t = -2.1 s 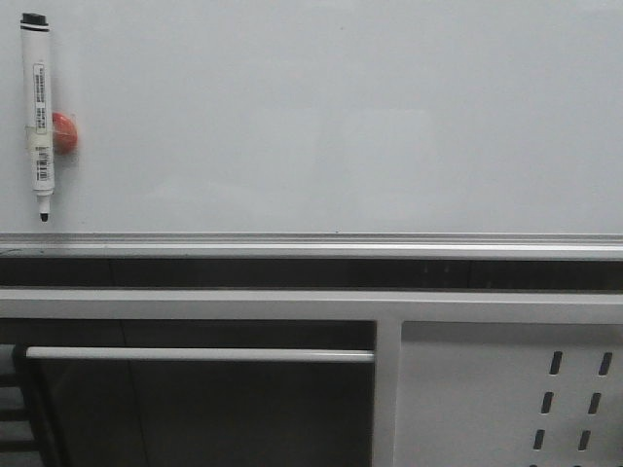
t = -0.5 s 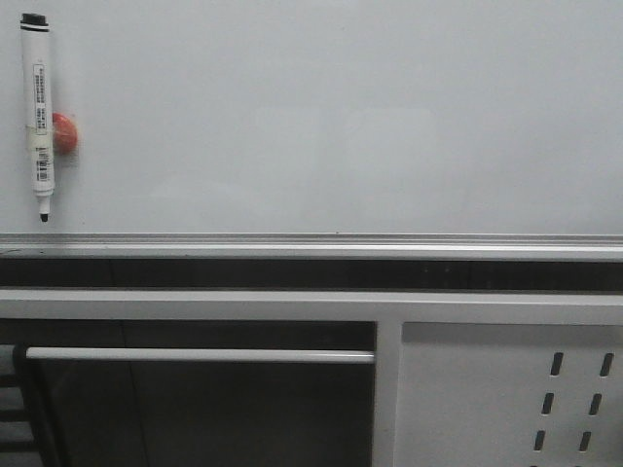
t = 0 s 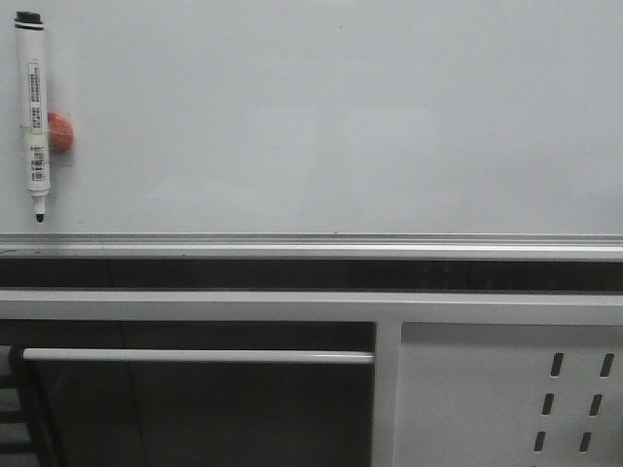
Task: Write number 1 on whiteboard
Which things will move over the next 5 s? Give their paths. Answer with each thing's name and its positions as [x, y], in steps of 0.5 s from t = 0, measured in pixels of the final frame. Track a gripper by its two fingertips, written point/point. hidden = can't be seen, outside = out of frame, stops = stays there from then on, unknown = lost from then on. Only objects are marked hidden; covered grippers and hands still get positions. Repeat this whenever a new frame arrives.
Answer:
white marker with red magnet: [39, 117] [39, 117] [39, 117] [39, 117] [39, 117] [39, 117] [39, 117] [42, 125] [46, 135] [113, 99] [274, 132]
robot's left gripper: outside outside outside outside outside/[45, 139] [1, 186]/[62, 199] [13, 184]/[66, 195] [27, 170]/[79, 181] [45, 183]/[57, 186] [109, 151]/[118, 163] [249, 170]/[252, 186]

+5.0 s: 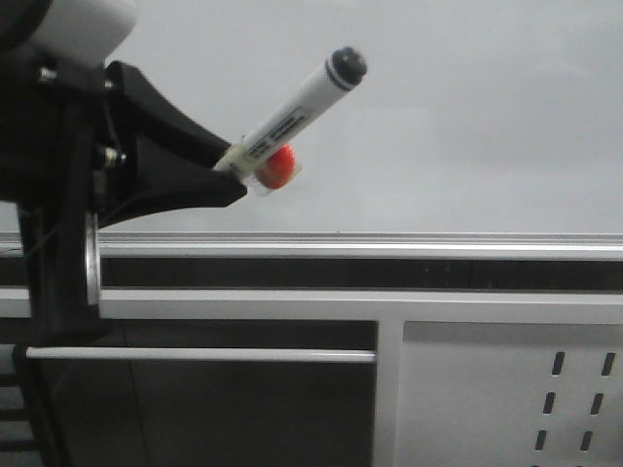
white marker with red magnet: [274, 132] [291, 136] [289, 162] [292, 155] [297, 135] [310, 97] hidden hidden [453, 39] [436, 61] [428, 155]
robot's left gripper: [249, 170]/[252, 186] [257, 193]/[259, 208] [253, 201]/[255, 216] [262, 186]/[264, 201] [270, 168]/[272, 183] outside/[231, 29] outside outside outside outside outside
robot's right gripper: outside [603, 14]/[613, 48] [414, 89]/[441, 111] [382, 100]/[411, 120] [389, 124]/[400, 130] [424, 72]/[435, 77] outside outside [579, 83]/[595, 79] [545, 97]/[563, 91] [514, 194]/[530, 187]

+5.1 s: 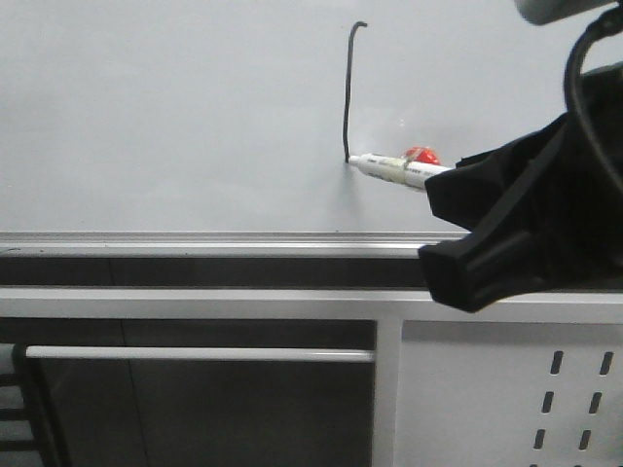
white marker with red magnet: [426, 177] [355, 160] [301, 126] [260, 119] [263, 195] [243, 176] [229, 179] [223, 177] [223, 172] [224, 159] [194, 91]
robot's left gripper: outside outside [7, 64]/[21, 172] [27, 63]/[24, 191] [127, 118]/[114, 244] [175, 130]/[165, 239] [186, 132]/[177, 240] [187, 158]/[180, 221] [186, 174]/[182, 211] [186, 174]/[183, 202] [168, 81]/[172, 104]
robot's right gripper: [510, 210]/[527, 203] [480, 178]/[497, 173] [450, 189]/[469, 187] [390, 122]/[413, 126] [384, 195]/[408, 197] [367, 158]/[391, 162] [351, 165]/[376, 170] [349, 166]/[374, 170] [345, 164]/[370, 169] [343, 163]/[374, 169] [423, 6]/[508, 49]

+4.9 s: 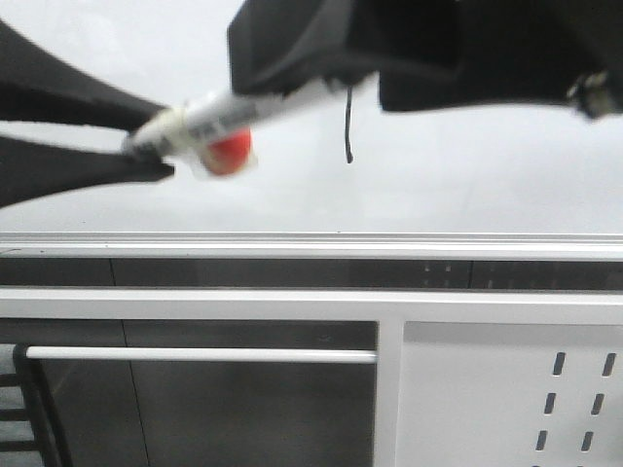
white marker with red magnet: [229, 114] [53, 0] [41, 38] [84, 88] [81, 84] [62, 68] [50, 61] [59, 68] [105, 130] [130, 148] [135, 120]
robot's left gripper: [179, 122]/[181, 147] outside [35, 69]/[49, 71] [81, 168]/[95, 171] [78, 142]/[93, 143] [62, 119]/[76, 118] [47, 117]/[61, 115] [74, 118]/[88, 117] [85, 168]/[99, 169] [139, 199]/[152, 200] [146, 167]/[159, 167]
robot's right gripper: [394, 56]/[483, 87] outside outside outside stops

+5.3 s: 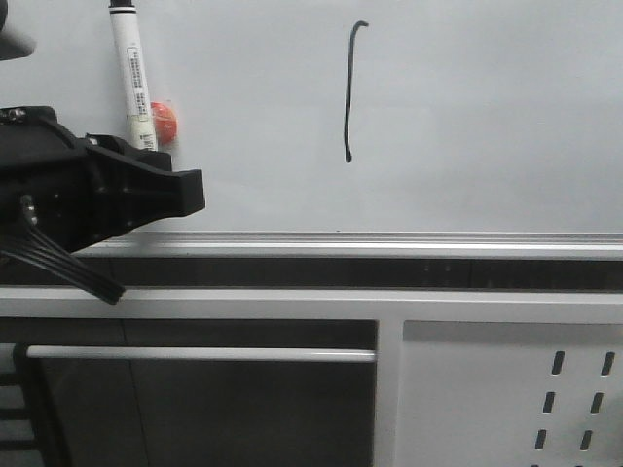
robot's left gripper: [147, 167]/[159, 167] [131, 163]/[161, 163] [128, 160]/[192, 162] [89, 154]/[158, 153] [4, 103]/[8, 104] outside stops

